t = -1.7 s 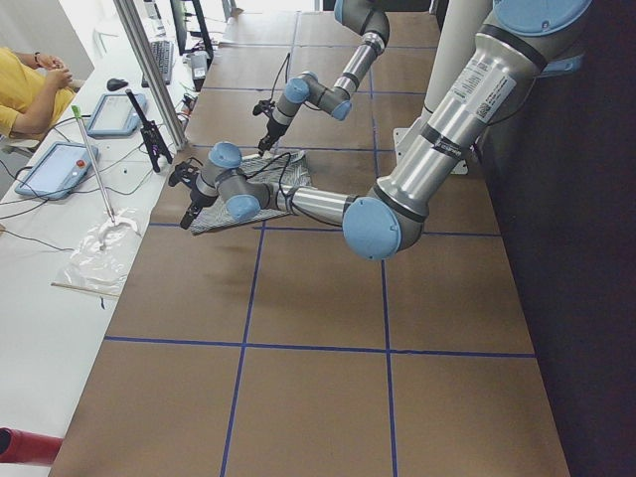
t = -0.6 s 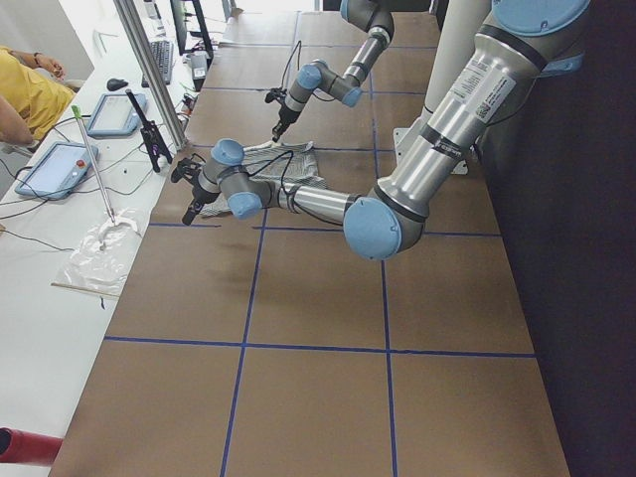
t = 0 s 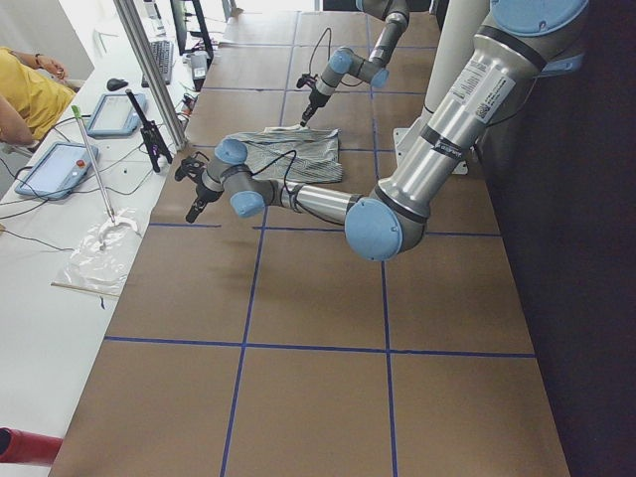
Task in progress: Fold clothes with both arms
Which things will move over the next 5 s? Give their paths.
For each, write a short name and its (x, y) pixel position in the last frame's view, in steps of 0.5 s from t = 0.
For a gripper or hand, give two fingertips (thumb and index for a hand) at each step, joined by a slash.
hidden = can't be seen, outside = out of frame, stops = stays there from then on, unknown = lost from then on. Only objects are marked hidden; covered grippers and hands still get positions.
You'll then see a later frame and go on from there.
hand on the right: (58, 77)/(67, 78) (62, 79)/(71, 79) (66, 81)/(75, 81) (69, 82)/(78, 82) (69, 82)/(78, 82) (69, 82)/(77, 82) (67, 82)/(76, 82) (66, 81)/(75, 81) (67, 81)/(76, 81) (68, 81)/(77, 81) (63, 72)/(71, 72)
robot's right gripper: (299, 126)/(299, 125) (308, 122)/(308, 121) (311, 118)/(313, 113) (323, 122)/(321, 109) (335, 129)/(329, 115) (340, 132)/(336, 124) stops

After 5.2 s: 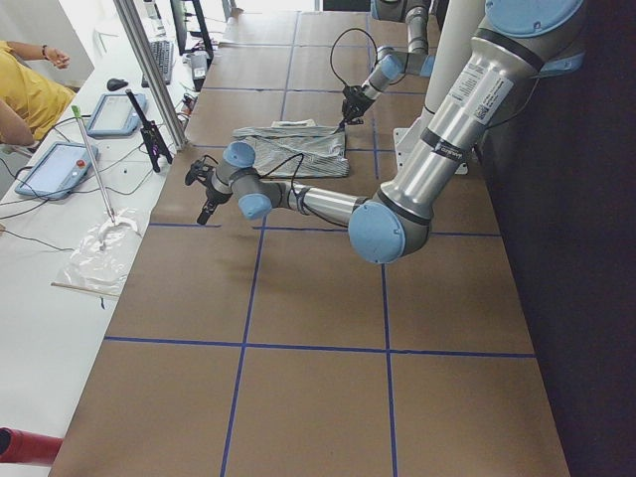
hand on the left: outside (19, 67)/(17, 63) (54, 76)/(55, 77) (80, 83)/(84, 88) (81, 84)/(85, 88) stops
hand on the right: (60, 67)/(68, 67) (60, 72)/(64, 78) (72, 77)/(76, 84) (81, 81)/(85, 89) stops
robot's right gripper: (340, 127)/(340, 126) (338, 122)/(337, 122) (343, 115)/(343, 115) (350, 120)/(345, 110) (334, 122)/(328, 107) (325, 125)/(320, 114) (325, 127)/(321, 119) (324, 125)/(323, 122) (322, 122)/(322, 122) (323, 113)/(323, 113) (325, 112)/(325, 109)

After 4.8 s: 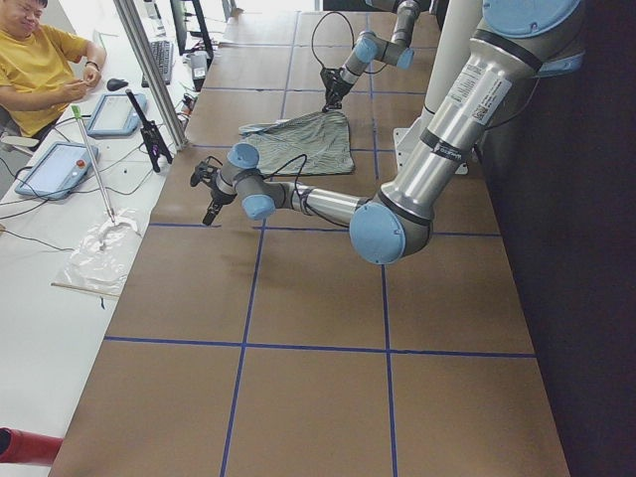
robot's left gripper: (207, 223)/(218, 205) (207, 223)/(218, 204) (208, 222)/(219, 203) (210, 223)/(221, 204) (210, 224)/(221, 205) (211, 225)/(222, 206) (211, 223)/(222, 204) (219, 207)/(229, 186) (271, 181)/(277, 158) (324, 174)/(322, 152) (342, 173)/(338, 160)
robot's right gripper: (324, 110)/(324, 110) (322, 113)/(319, 103) (300, 118)/(296, 102) (291, 123)/(287, 107) (291, 123)/(287, 107) (285, 110)/(280, 93) (279, 102)/(274, 85) (275, 107)/(273, 93) (293, 108)/(295, 100) (320, 105)/(326, 100) (323, 105)/(328, 101)

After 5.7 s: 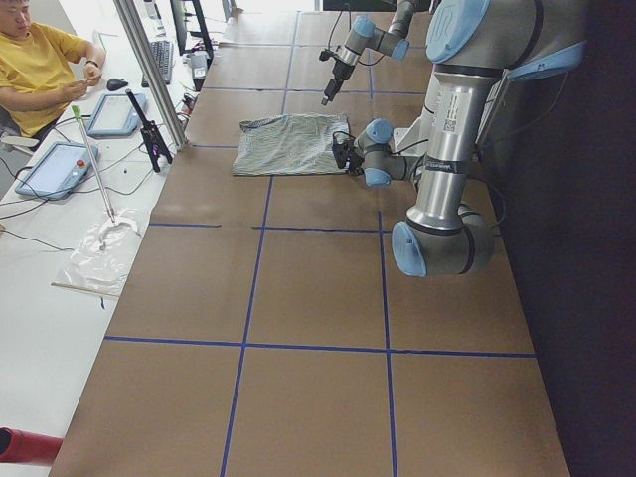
robot's right gripper: (322, 104)/(328, 101) (322, 104)/(328, 101) (322, 104)/(328, 101) (322, 105)/(328, 101) (323, 105)/(328, 101) (323, 105)/(328, 101) (325, 109)/(332, 105) (331, 119)/(340, 114) (332, 125)/(341, 119) (333, 131)/(341, 124) (338, 132)/(345, 125)

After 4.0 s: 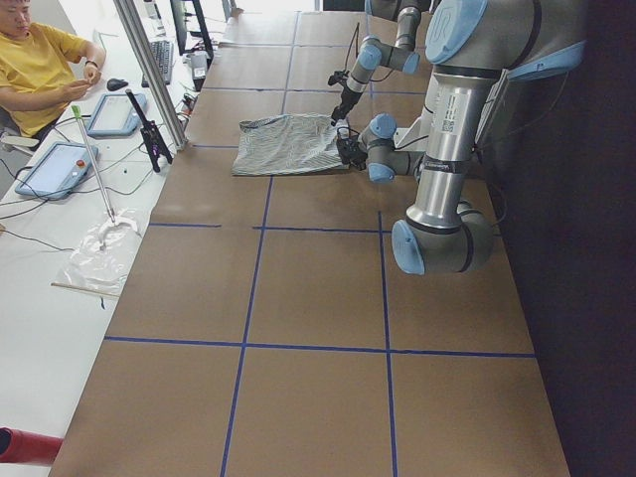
striped shirt: (293, 144) (293, 144) (293, 144) (293, 144) (293, 144) (297, 144) (301, 145) (306, 147) (315, 151) stops
robot's left gripper: (350, 162)/(350, 162) (350, 162)/(350, 162) (350, 162)/(349, 162) (350, 162)/(349, 162) (350, 162)/(349, 162) (350, 162)/(349, 161) (352, 154)/(352, 154) (368, 127)/(368, 126) (356, 129)/(356, 129) (321, 142)/(321, 142) (304, 161)/(304, 160)
robot's right gripper: (332, 125)/(341, 119) (333, 131)/(341, 124) (338, 132)/(345, 125) (339, 133)/(346, 126) (339, 132)/(344, 126) (339, 130)/(341, 128) (339, 124)/(339, 124) (357, 100)/(357, 100) (351, 101)/(352, 101) (313, 116)/(314, 116) (298, 126)/(298, 125)

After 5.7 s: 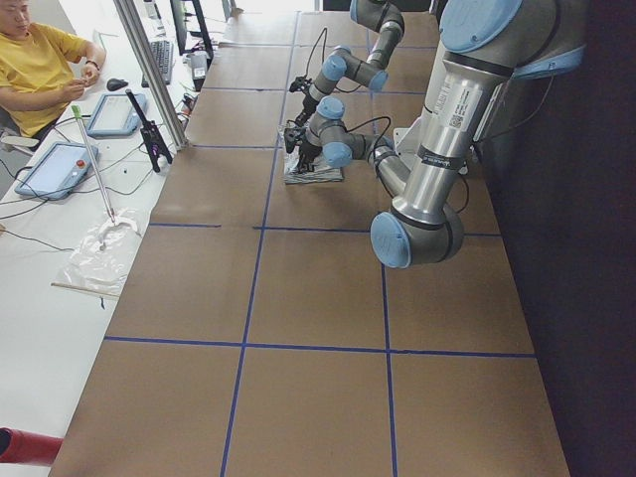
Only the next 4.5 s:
robot's left gripper: (300, 171)/(300, 170) (297, 173)/(298, 155) stops
robot's right gripper: (296, 129)/(297, 128) (294, 132)/(300, 122) (305, 140)/(305, 125) (308, 143)/(307, 127) (301, 143)/(300, 126) (270, 133)/(270, 115) (253, 119)/(255, 103) (264, 119)/(264, 104) (288, 126)/(286, 109) (285, 123)/(283, 105)

